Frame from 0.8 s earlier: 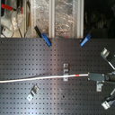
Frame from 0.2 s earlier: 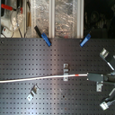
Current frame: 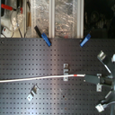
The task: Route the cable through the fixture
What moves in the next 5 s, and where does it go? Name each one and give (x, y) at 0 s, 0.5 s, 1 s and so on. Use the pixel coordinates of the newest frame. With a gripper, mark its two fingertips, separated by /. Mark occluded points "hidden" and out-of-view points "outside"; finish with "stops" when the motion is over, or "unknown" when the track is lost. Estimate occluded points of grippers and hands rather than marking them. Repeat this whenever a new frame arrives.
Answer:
white cable with red mark: (42, 78) (42, 78) (42, 79) (40, 79) (41, 79) (41, 80) (41, 80) (40, 80) (39, 80) (37, 80) (36, 80)
robot's right gripper: (107, 79)/(107, 77) (106, 80)/(106, 79) (104, 82)/(105, 81) (99, 81)/(99, 80) (102, 83)/(102, 82) (99, 81)/(100, 80) (97, 80)/(97, 79) (99, 84)/(99, 83) (97, 84)/(98, 83) (95, 86)/(95, 85) (92, 85)/(92, 84)

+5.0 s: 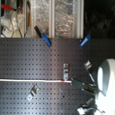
white cable with red mark: (36, 80) (35, 81) (34, 81) (33, 82) (33, 82) (32, 82) (32, 82) (33, 83) (32, 83) (32, 83) (31, 83)
robot's right gripper: (92, 85)/(92, 84) (86, 86)/(87, 85) (87, 89)/(88, 88) (87, 91)/(88, 90) (87, 94)/(87, 93) (86, 93)/(87, 92) (85, 90)/(85, 89) (86, 92)/(86, 91) (87, 94)/(87, 93) (85, 91)/(86, 89) (81, 90)/(81, 89)

